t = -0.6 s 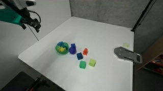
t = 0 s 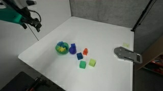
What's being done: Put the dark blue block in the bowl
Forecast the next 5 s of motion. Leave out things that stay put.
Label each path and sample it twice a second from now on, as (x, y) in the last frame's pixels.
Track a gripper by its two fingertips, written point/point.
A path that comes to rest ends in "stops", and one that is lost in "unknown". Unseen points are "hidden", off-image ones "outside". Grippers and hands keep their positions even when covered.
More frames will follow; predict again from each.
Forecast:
dark blue block: (80, 56) (80, 56) (80, 56) (80, 56) (80, 56) (80, 56) (80, 56) (80, 56) (79, 55) (77, 49) (72, 42)
gripper: (39, 32)/(27, 29) (48, 29)/(39, 27) (61, 33)/(54, 30) (71, 42)/(65, 38) (79, 50)/(73, 45) (81, 52)/(76, 47) (82, 55)/(77, 50) (82, 57)/(78, 52) (81, 57)/(78, 53) (79, 51)/(77, 49) (74, 40)/(71, 38)

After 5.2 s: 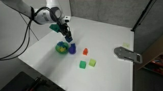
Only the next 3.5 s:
dark blue block: (69, 39) (64, 43) (65, 46) stops
gripper: (70, 39)/(68, 37) (66, 43)/(63, 41) (65, 45)/(60, 43) (65, 44)/(60, 42) (68, 36)/(63, 33) (69, 33)/(63, 29) (63, 26)/(55, 22) (58, 20)/(49, 17)

